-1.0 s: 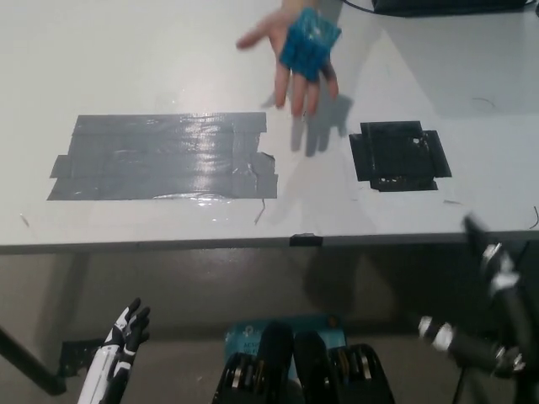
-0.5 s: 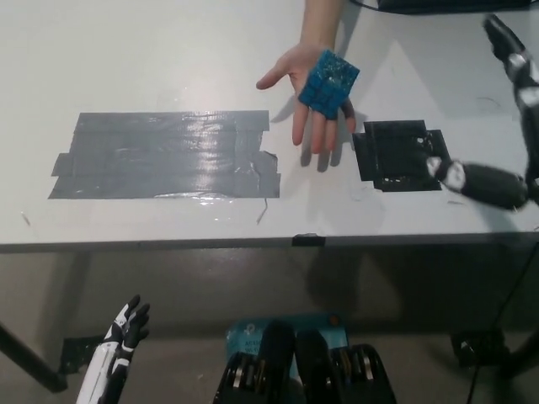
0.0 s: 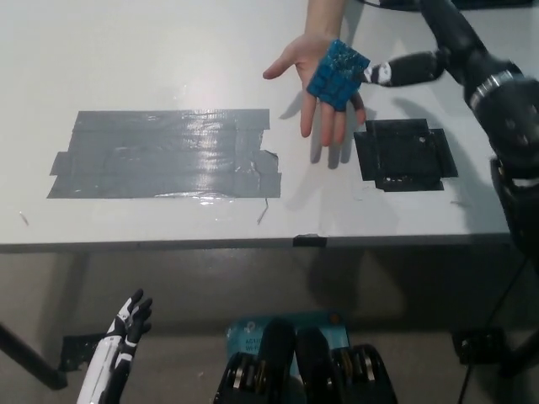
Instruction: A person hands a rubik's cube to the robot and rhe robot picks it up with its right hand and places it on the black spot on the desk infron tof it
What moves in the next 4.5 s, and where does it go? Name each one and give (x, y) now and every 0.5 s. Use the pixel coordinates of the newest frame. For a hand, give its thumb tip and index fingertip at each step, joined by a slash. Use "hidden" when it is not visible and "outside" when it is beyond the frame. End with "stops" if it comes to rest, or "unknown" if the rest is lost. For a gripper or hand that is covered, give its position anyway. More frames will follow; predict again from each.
blue rubik's cube: (339, 75) (349, 66) (358, 56) (359, 57) (358, 7) (408, 20) (413, 83) (391, 130) (387, 132) (387, 132)
human hand: (264, 76)/(306, 136) (275, 69)/(318, 129) (283, 63)/(330, 123) (287, 66)/(332, 125) (285, 40)/(323, 98) outside outside outside outside outside
left robot hand: (147, 311)/(141, 290) (150, 314)/(144, 280) (152, 310)/(147, 275) (160, 306)/(151, 272) (171, 313)/(155, 270) (173, 309)/(156, 267) (175, 307)/(157, 265) (176, 305)/(157, 263) (176, 303)/(158, 260) (179, 291)/(160, 252)
right robot hand: (356, 76)/(403, 0) (344, 69)/(357, 0) (345, 95)/(360, 14) (344, 89)/(365, 24) (332, 40)/(373, 0) (382, 47)/(421, 0) (392, 110)/(422, 58) (387, 158)/(401, 96) (422, 59)/(466, 19) (436, 85)/(483, 0)

